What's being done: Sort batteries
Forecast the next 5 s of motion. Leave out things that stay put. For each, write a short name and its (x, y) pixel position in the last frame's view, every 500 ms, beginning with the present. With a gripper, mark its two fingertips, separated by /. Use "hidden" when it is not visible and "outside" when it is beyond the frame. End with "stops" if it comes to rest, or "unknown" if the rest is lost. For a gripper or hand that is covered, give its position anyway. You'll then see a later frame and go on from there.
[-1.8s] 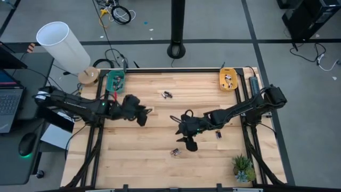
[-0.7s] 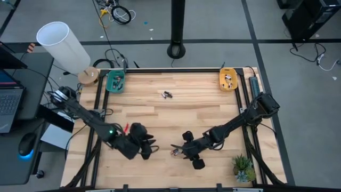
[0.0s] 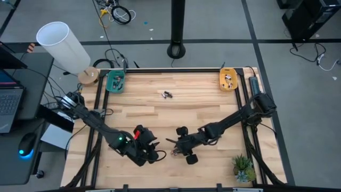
silver battery: (176, 153) (176, 153) hidden hidden (176, 153) (177, 153) (177, 154) (177, 155) (177, 155) (181, 157) (188, 162)
black and copper battery: (174, 151) (174, 151) (174, 151) (174, 151) (175, 151) (176, 151) (176, 152) (176, 152) (176, 152) (175, 149) (171, 145)
robot's left gripper: (157, 138)/(160, 142) (158, 138)/(160, 142) (158, 138)/(160, 142) (157, 138)/(159, 142) (157, 138)/(160, 142) (157, 138)/(159, 142) (156, 138)/(159, 142) (156, 139)/(158, 143) (156, 139)/(158, 143) (153, 140)/(156, 144) (159, 147)/(161, 151)
robot's right gripper: (177, 153)/(175, 148) (174, 154)/(172, 149) (175, 152)/(173, 147) (179, 160)/(177, 155) (179, 156)/(177, 150) (180, 156)/(178, 151) (181, 156)/(179, 151) (181, 156)/(178, 151) (181, 154)/(181, 154) (181, 152)/(181, 151) (179, 141)/(179, 141)

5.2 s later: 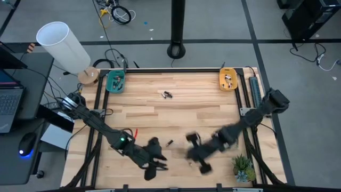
robot's left gripper: (167, 159)/(167, 164) (186, 164)/(186, 170) (186, 153)/(189, 161) (189, 157)/(192, 164) (191, 160)/(194, 167) (184, 153)/(186, 160) (185, 155)/(185, 163) (193, 158)/(192, 165) (189, 163)/(189, 165) (190, 155)/(190, 155) (188, 141)/(188, 141)
robot's right gripper: (185, 158)/(185, 157) (200, 180)/(199, 174) (201, 174)/(200, 168) (209, 163)/(208, 158) (212, 165)/(212, 160) (212, 164)/(212, 160) (211, 165)/(210, 161) (209, 166)/(209, 162) (210, 166)/(209, 162) (210, 165)/(209, 161) (207, 161)/(207, 157)

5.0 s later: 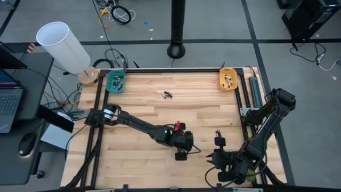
silver battery: hidden (185, 132) (186, 126) (186, 123) (186, 126) hidden hidden hidden hidden hidden hidden
robot's left gripper: (188, 141)/(188, 141) (177, 130)/(177, 130) (158, 114)/(158, 114) (153, 111)/(153, 111) (154, 110)/(154, 110) (155, 110)/(155, 110) (155, 109)/(155, 109) (155, 109)/(155, 109) (156, 106)/(156, 106) stops
robot's right gripper: (207, 161)/(207, 157) (200, 146)/(200, 142) (187, 130)/(188, 126) (184, 120)/(185, 116) (185, 123)/(185, 119) (183, 128)/(184, 124) (184, 126)/(184, 125) (189, 112)/(189, 111) (208, 87)/(209, 86) (228, 73)/(229, 72) (226, 76)/(231, 72)

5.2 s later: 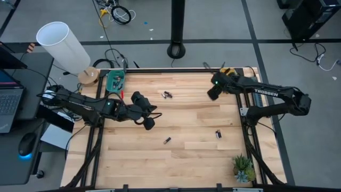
dark copper-tipped battery: (220, 134) (220, 134) hidden hidden hidden hidden hidden hidden hidden hidden (183, 98)
robot's left gripper: (157, 107)/(157, 107) (157, 106)/(157, 107) (159, 106)/(159, 106) (159, 105)/(159, 105) (159, 105)/(159, 105) (159, 105)/(159, 105) (159, 105)/(159, 105) (159, 105)/(159, 105) (160, 106)/(160, 106) (173, 100)/(174, 102) (176, 89)/(178, 94)
robot's right gripper: (216, 86)/(220, 82) (208, 116)/(211, 113) (217, 133)/(220, 130) (219, 133)/(223, 130) (220, 134)/(223, 131) (220, 134)/(224, 131) (223, 133)/(226, 130) (223, 130)/(224, 130) (217, 127)/(217, 126) (194, 115)/(195, 113) (183, 103)/(183, 102)

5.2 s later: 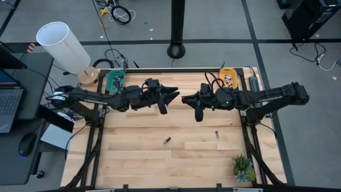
dark copper-tipped battery: (183, 98) hidden hidden hidden hidden hidden hidden hidden hidden (113, 85) (113, 85)
robot's left gripper: (178, 88)/(179, 92) (189, 91)/(190, 95) (190, 92)/(191, 93) (180, 86)/(181, 87) (135, 73)/(136, 74) (119, 80)/(121, 81) (128, 83)/(132, 85) (157, 115)/(159, 119) (168, 133)/(170, 137) (171, 133)/(175, 139) (171, 134)/(175, 140)
robot's right gripper: (182, 100)/(183, 99) (182, 101)/(183, 100) (182, 99)/(182, 97) (183, 105)/(186, 98) (187, 112)/(189, 107) (188, 117)/(190, 113) (190, 117)/(192, 113) (197, 131)/(199, 127) (192, 133)/(194, 128) (194, 138)/(195, 133) (195, 140)/(195, 134)

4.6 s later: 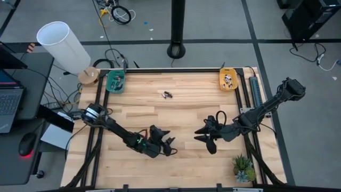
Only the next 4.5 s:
robot's left gripper: (170, 132)/(175, 138) (171, 135)/(175, 139) (172, 138)/(172, 138) (172, 134)/(172, 134) (171, 137)/(174, 141) (171, 139)/(174, 145) (171, 143)/(171, 145) (172, 134)/(172, 136) (147, 100)/(149, 101) (113, 74)/(116, 74)
robot's right gripper: (194, 138)/(195, 133) (195, 140)/(196, 135) (196, 141)/(196, 136) (196, 141)/(196, 135) (195, 140)/(196, 135) (195, 140)/(196, 135) (195, 140)/(196, 135) (195, 139)/(195, 135) (192, 134)/(193, 130) (185, 111)/(187, 108)

